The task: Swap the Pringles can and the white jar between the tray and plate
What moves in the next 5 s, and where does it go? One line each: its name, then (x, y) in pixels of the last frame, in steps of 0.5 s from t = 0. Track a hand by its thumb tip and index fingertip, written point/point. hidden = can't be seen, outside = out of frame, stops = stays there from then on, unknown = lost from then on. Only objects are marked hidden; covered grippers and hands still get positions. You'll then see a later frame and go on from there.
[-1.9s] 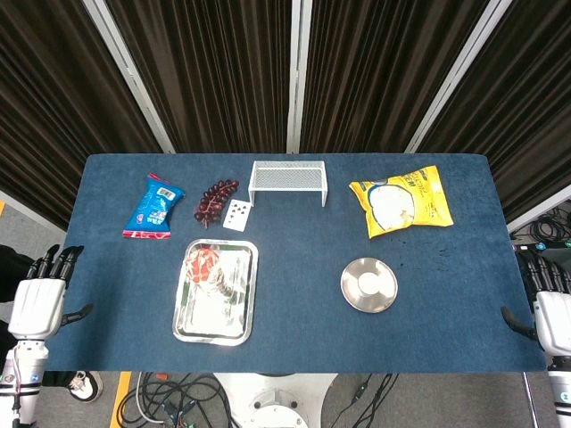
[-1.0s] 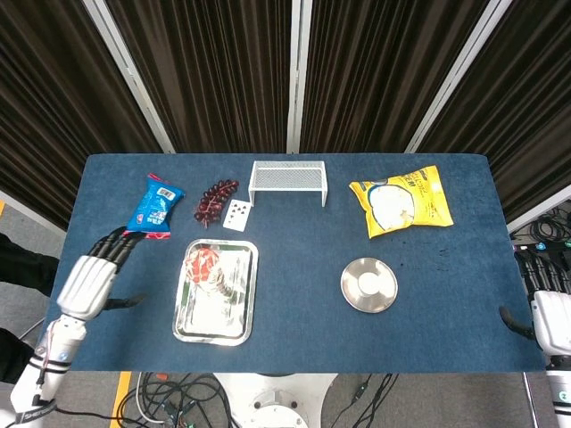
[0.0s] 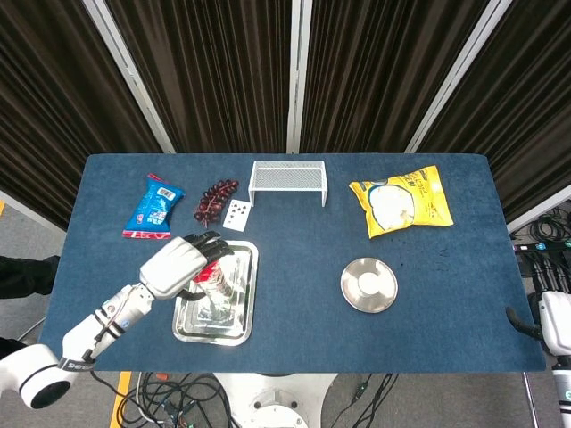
green Pringles can: (208, 273) (209, 273) (243, 263) (278, 257) (287, 253) (292, 250) stops
left robot hand: (205, 294)/(233, 251) (207, 290)/(221, 257) (236, 277)/(257, 243) (274, 268)/(297, 238) (282, 265)/(305, 235) (282, 265)/(310, 234) (280, 260)/(312, 224) (199, 259)/(213, 214) (133, 280)/(134, 232) (106, 301)/(102, 253) (101, 307)/(96, 259)
right robot hand: (508, 309)/(530, 257) (509, 309)/(531, 257) (512, 309)/(537, 256) (517, 309)/(539, 256) (516, 310)/(538, 257) (515, 310)/(538, 258) (517, 310)/(538, 258) (480, 302)/(486, 248) (426, 302)/(413, 251) (383, 304)/(362, 259) (369, 302)/(353, 269)

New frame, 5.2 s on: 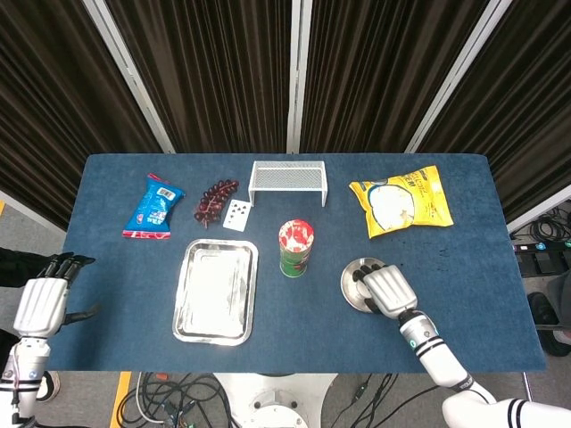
green Pringles can: (295, 248) (295, 248) (295, 248) (295, 248) (295, 248) (295, 248) (296, 248) (316, 250) (364, 259) (372, 267) (373, 268)
small white jar: (368, 285) (325, 297) (286, 309) stops
left robot hand: (99, 308)/(95, 259) (82, 313)/(73, 266) (74, 315)/(64, 268) (74, 314)/(64, 267) (76, 313)/(67, 267) (78, 313)/(68, 267) (78, 313)/(69, 267) (83, 311)/(75, 264) (91, 306)/(86, 258) stops
right robot hand: (367, 300)/(354, 276) (332, 311)/(313, 288) (293, 322)/(268, 297) (294, 315)/(257, 276) (296, 279)/(261, 233) (303, 265)/(275, 214) (298, 264)/(277, 221) (322, 262)/(304, 227) (372, 270)/(357, 234) (378, 278)/(363, 242) (385, 282)/(368, 234)

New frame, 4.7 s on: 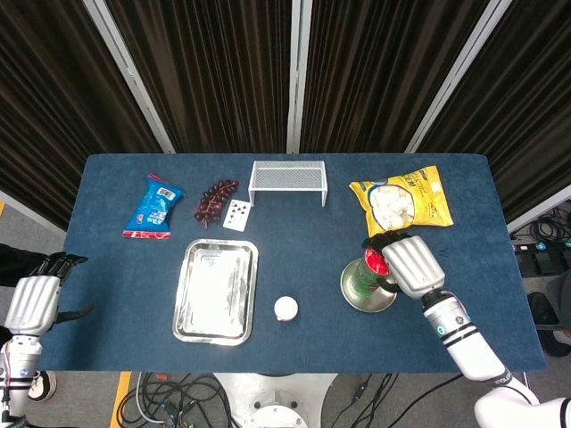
small white jar: (285, 309) (285, 309) (285, 309) (285, 309) (285, 309) (285, 309) (285, 309) (285, 309) (285, 307) (277, 299) hidden
left robot hand: (93, 306)/(87, 259) (96, 304)/(92, 256) (149, 301)/(152, 253) (210, 313)/(230, 274) (246, 328)/(278, 296) (266, 332)/(302, 309) (275, 330)/(306, 309) (283, 325)/(308, 309) (288, 321)/(309, 307) (283, 312)/(301, 299) (263, 300)/(278, 284)
right robot hand: (378, 279)/(363, 244) (390, 284)/(371, 227) (434, 280)/(434, 212) (459, 275)/(469, 207) (472, 272)/(488, 203) (482, 271)/(501, 202) (486, 271)/(507, 203) stops

